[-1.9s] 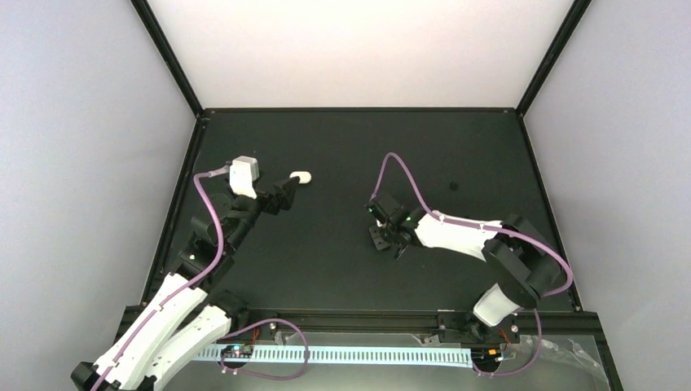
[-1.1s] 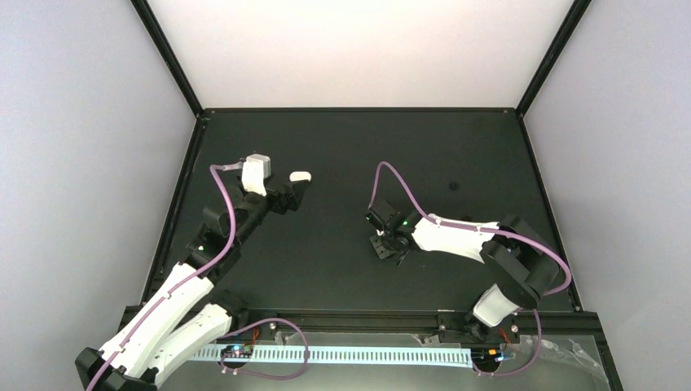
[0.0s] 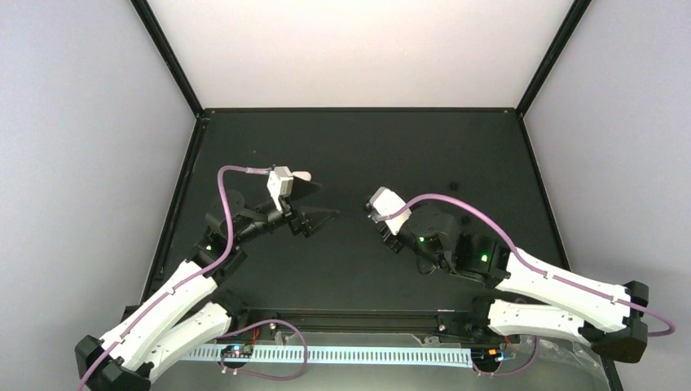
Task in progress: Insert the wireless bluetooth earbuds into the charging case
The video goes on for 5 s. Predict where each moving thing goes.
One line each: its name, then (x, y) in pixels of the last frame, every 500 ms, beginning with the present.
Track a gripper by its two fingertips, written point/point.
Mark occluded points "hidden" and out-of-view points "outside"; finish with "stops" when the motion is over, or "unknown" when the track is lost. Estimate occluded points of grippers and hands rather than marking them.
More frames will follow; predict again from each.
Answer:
black charging case: (378, 220) (359, 224) (349, 216) (346, 215) (345, 215) (344, 214) (344, 214) (342, 218) (338, 229) (334, 231) (330, 232)
left gripper: (322, 187)/(339, 213) (334, 197)/(345, 222) (339, 201)/(347, 225) (341, 205)/(346, 225) (342, 206)/(345, 225) (343, 209)/(345, 221) (343, 212)/(343, 222) (340, 215)/(339, 226) (335, 224)/(334, 237) (332, 227)/(331, 241) (329, 228)/(329, 242)
right gripper: (379, 228)/(371, 214) (356, 231)/(358, 217) (344, 223)/(353, 211) (341, 221)/(351, 210) (341, 221)/(351, 210) (337, 224)/(355, 207) (340, 226)/(359, 204) (350, 225)/(365, 198) (356, 236)/(366, 203) (348, 238)/(358, 206) (341, 239)/(350, 207)

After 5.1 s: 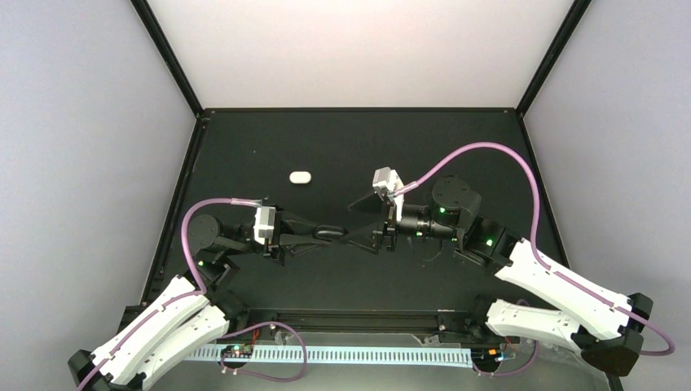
right gripper: (339, 239)/(348, 207) (343, 230)/(353, 199) (343, 228)/(353, 198) (398, 207)/(398, 188) (436, 204)/(433, 184) (449, 200)/(446, 177) (450, 186)/(446, 165) (449, 186)/(443, 167) (444, 188)/(438, 169) (441, 190)/(434, 174) (439, 189)/(432, 175)

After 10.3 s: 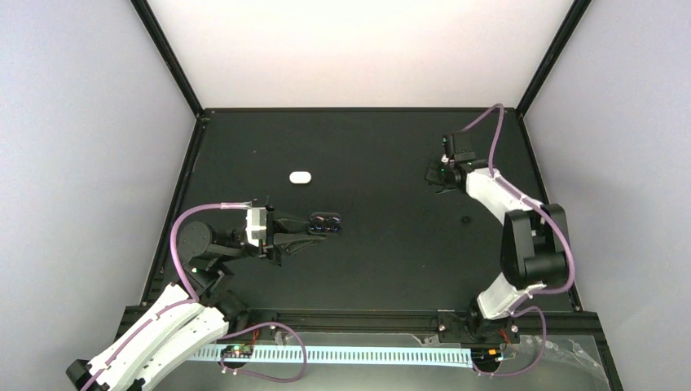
black charging case: (325, 225) (326, 226) (329, 230) (334, 240) (337, 248) stops
black earbud: (430, 181) (388, 210) (389, 217) (379, 237) (365, 254) (355, 258) (350, 255) (347, 254) stops
left gripper: (322, 224)/(325, 239) (323, 224)/(326, 240) (325, 229)/(328, 244) (332, 238)/(332, 252) (335, 245)/(332, 259) stops
right gripper: (430, 184)/(426, 177) (388, 213)/(386, 207) (390, 220)/(390, 215) (380, 239)/(380, 235) (366, 256)/(365, 252) (356, 260)/(355, 256) (351, 257)/(350, 253) (348, 256)/(347, 252) (346, 257)/(345, 253) stops

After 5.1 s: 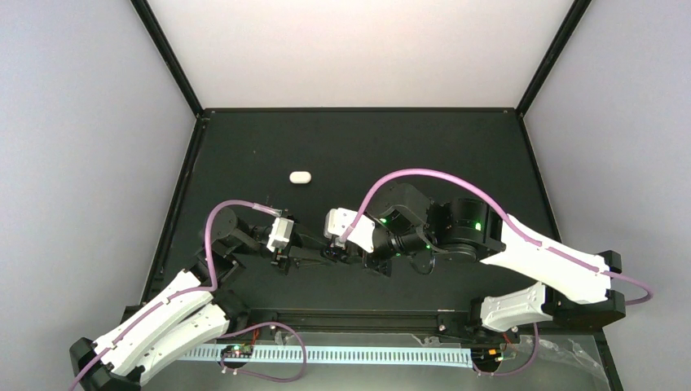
right gripper: (340, 258)/(339, 252) (343, 258)/(341, 250) (349, 257)/(347, 247) (346, 257)/(344, 248) (344, 258)/(342, 249) (349, 250)/(348, 241) (387, 204)/(398, 191) (428, 200)/(426, 191) (456, 222)/(453, 211) (466, 230)/(462, 216) (466, 222)/(463, 204)

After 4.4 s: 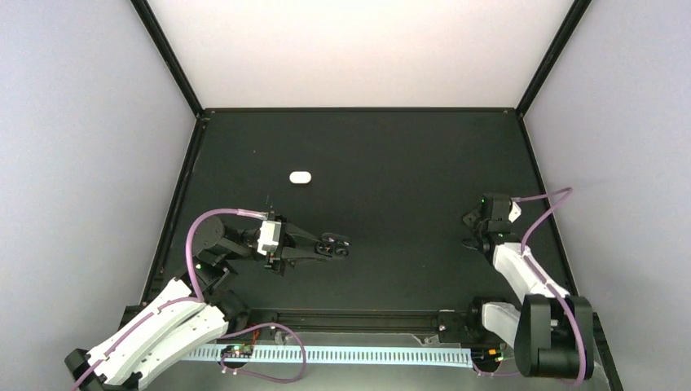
black earbud: (465, 219) (465, 219) (463, 219) (457, 221) (455, 223) (453, 224) (445, 233) (440, 239) (438, 238) (428, 234) (428, 232)
right gripper: (466, 231)/(462, 218) (466, 223)/(463, 204) (462, 219)/(458, 202) (456, 220)/(451, 205) (454, 221)/(449, 209) (452, 223)/(443, 210) (443, 231)/(433, 216) (440, 237)/(431, 223) (435, 239)/(424, 229) (423, 237)/(408, 231) (431, 218)/(421, 212)

